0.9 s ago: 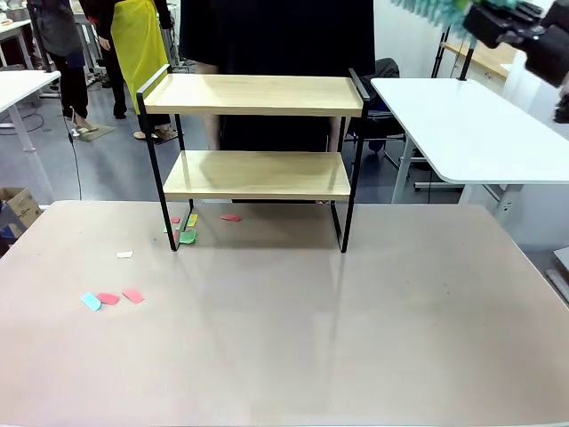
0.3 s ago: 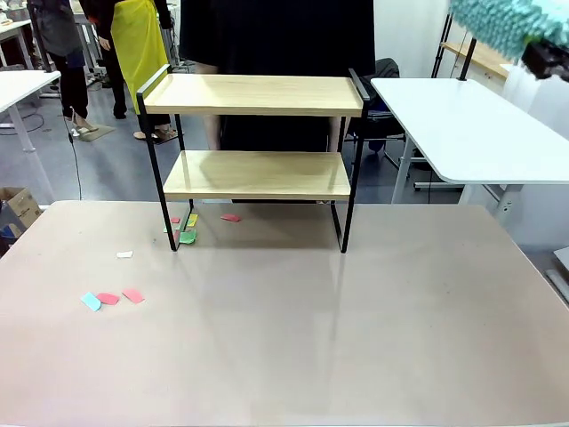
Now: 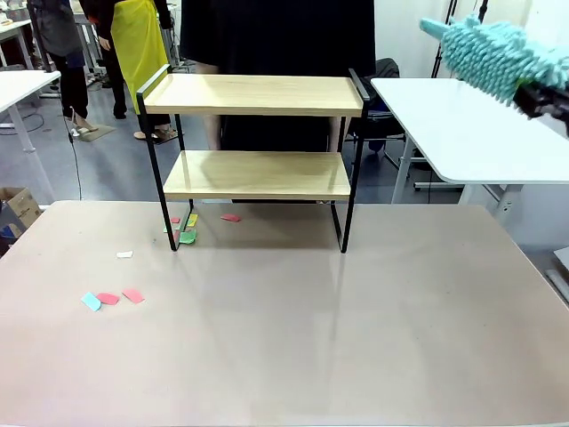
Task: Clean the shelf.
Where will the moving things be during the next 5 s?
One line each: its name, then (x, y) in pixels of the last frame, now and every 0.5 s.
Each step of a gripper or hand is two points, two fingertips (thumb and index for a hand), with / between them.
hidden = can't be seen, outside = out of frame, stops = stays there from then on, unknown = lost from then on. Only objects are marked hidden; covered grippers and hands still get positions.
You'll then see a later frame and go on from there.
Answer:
teal microfiber duster: (498, 59) (488, 84) (483, 94) (481, 93) (481, 93) (482, 93) (481, 94) (480, 94) (482, 90) (485, 87) hidden
human hand: outside outside outside (451, 125)/(434, 156) (449, 85)/(449, 108) (441, 61)/(430, 84) (439, 62)/(426, 85) (437, 62)/(426, 85) (440, 59)/(429, 82) (446, 56)/(432, 81) outside
robot's right gripper: (523, 79)/(516, 79) (502, 110)/(495, 111) (502, 111)/(495, 112) (501, 111)/(495, 112) (501, 111)/(495, 112) (501, 111)/(495, 111) (523, 112)/(485, 115) (552, 63)/(521, 58) outside outside outside

